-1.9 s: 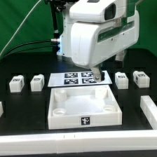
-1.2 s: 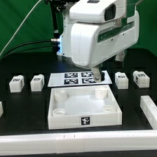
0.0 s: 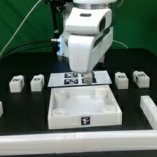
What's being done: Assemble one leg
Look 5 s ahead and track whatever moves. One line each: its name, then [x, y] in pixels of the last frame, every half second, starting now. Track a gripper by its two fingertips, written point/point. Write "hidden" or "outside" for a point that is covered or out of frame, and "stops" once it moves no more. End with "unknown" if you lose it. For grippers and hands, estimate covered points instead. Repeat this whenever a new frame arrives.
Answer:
white square tabletop: [84, 106] [84, 106] [84, 106] [84, 106] [81, 106] [80, 105] [88, 108] [101, 111] [110, 114] [112, 115] [113, 116]
gripper: [90, 82]/[98, 70] [87, 84]/[88, 74] [88, 89]/[86, 77] [89, 95]/[87, 83] [88, 91]/[87, 86] [87, 90]/[87, 88] [88, 90]/[88, 88] [105, 93]/[104, 92] [117, 97]/[116, 96] [117, 98]/[116, 96] [117, 104]/[114, 91]

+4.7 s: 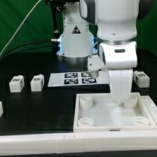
gripper: [117, 101]/[115, 93] [116, 104]/[113, 91] [117, 94]/[116, 82] [116, 82]/[117, 72] [108, 82]/[123, 73] [118, 78]/[141, 75] [135, 76]/outside [134, 76]/[156, 73] [135, 75]/[156, 73] [135, 79]/[156, 76] [134, 82]/[154, 80]

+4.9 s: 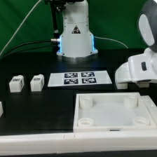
white table leg with tags: [142, 79] [142, 79] [141, 79] [141, 78] [129, 58] [129, 57] [131, 59] [132, 60] [133, 61] [137, 66] [146, 76]
gripper: [134, 81]/[154, 79] [133, 82]/[154, 80] [138, 82]/[148, 81] [139, 80]/[148, 80] [128, 60]/[138, 59] [127, 58]/[137, 57] [127, 58]/[138, 56] [128, 53]/[140, 51] [128, 55]/[140, 53] [135, 56]/[148, 54] [143, 71]/[156, 68]

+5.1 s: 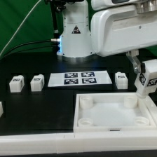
white table leg with tags: [148, 78] [138, 88] [135, 95] [142, 98] [146, 100] [146, 103] [145, 105] stops
gripper: [143, 71]/outside [132, 76]/[146, 74] [129, 87]/[143, 84] [139, 86]/[153, 83] [140, 89]/[154, 86] [139, 93]/[152, 90] [138, 95]/[152, 92] [135, 95]/[149, 92] [128, 95]/[156, 90] [128, 89]/outside [126, 78]/[156, 73]

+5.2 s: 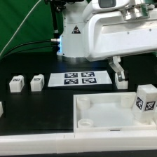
white square tabletop: [112, 116] [112, 116] [112, 116] [112, 116] [112, 116] [112, 116] [111, 116] [113, 116] [116, 118] stops
white table leg with tags: [145, 105] [145, 105] [145, 105] [145, 105] [145, 105] [144, 105] [141, 105] [141, 106] [145, 106] stops
gripper: [128, 79]/outside [130, 79]/outside [132, 81]/outside [132, 91]/outside [131, 100]/outside [137, 98]/[155, 92] [135, 98]/[149, 93] [132, 97]/[148, 96] [139, 94]/[153, 98] [136, 92]/outside [130, 94]/outside

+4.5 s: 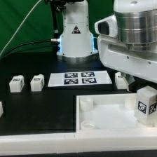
gripper: [136, 92]/outside [130, 94]/outside [133, 98]/outside [134, 102]/outside [140, 100]/[156, 93] [140, 99]/[153, 94] [138, 97]/[155, 96] [140, 95]/[155, 99] [145, 94]/[155, 100] [139, 91]/outside [132, 97]/outside

